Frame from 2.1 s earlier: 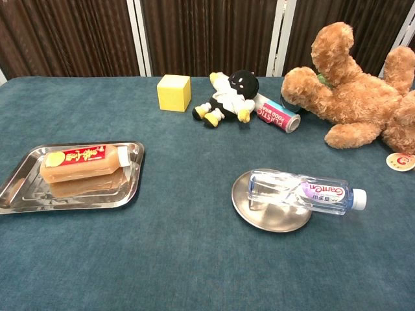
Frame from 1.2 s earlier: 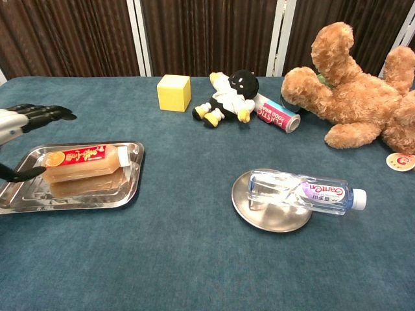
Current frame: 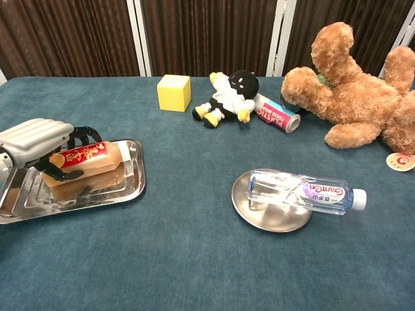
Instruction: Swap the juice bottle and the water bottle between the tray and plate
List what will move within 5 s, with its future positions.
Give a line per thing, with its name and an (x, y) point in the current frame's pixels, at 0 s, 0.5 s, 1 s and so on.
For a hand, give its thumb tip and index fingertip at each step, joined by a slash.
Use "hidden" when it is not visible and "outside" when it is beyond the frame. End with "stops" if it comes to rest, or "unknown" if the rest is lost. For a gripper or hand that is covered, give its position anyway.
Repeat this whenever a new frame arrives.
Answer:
orange juice bottle: (83, 162) (119, 117) (188, 123) (226, 140) (222, 144) stops
clear water bottle: (304, 192) (304, 192) (304, 192) (304, 192) (304, 192) (304, 192) (304, 192) (304, 192) (302, 195) (254, 195) (189, 208)
left robot hand: (83, 173)/(101, 142) (117, 128)/(134, 97) (185, 134)/(201, 104) (219, 148)/(238, 114) (209, 144)/(233, 103) (130, 160)/(161, 107) outside outside outside outside outside
right robot hand: outside outside outside outside outside (400, 231)/(361, 130) (336, 218)/(302, 138) (303, 218)/(281, 162) (290, 214)/(284, 171) (244, 217)/(235, 170) (185, 242)/(159, 183)

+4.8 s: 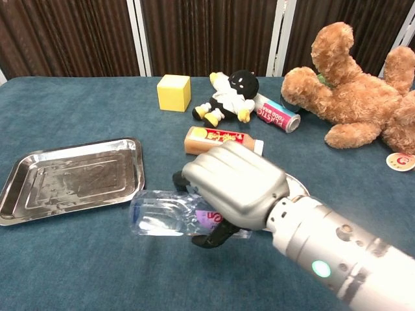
orange juice bottle: (222, 144) (222, 144) (222, 144) (222, 144) (222, 144) (222, 145) (215, 139) (264, 147) (293, 176) (293, 190) (289, 187)
clear water bottle: (196, 214) (177, 200) (169, 226) (167, 240) stops
right robot hand: (193, 240)/(178, 190) (173, 244)/(130, 173) (194, 206)/(162, 131) (204, 154)/(189, 95) (200, 163)/(192, 113) (207, 162)/(206, 126) (198, 150)/(198, 117) (244, 163)/(238, 123) (274, 195)/(260, 153) (286, 209)/(256, 149) (361, 200)/(326, 111)

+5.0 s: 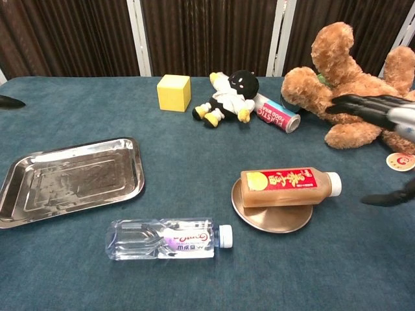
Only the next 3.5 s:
clear water bottle: (167, 240) (167, 240) (167, 240) (165, 236) (141, 186) (98, 148) (83, 155) (84, 165)
left robot hand: (0, 172)/(25, 104) (80, 248)/(134, 172) (142, 273)/(193, 206) (153, 262)/(190, 212) (132, 210)/(161, 165) (92, 168)/(115, 129) (77, 171)/(99, 132) (70, 176)/(97, 127)
right robot hand: (361, 200)/(326, 111) outside outside outside outside (414, 196)/(407, 119) (414, 204)/(401, 125) (414, 203)/(403, 124)

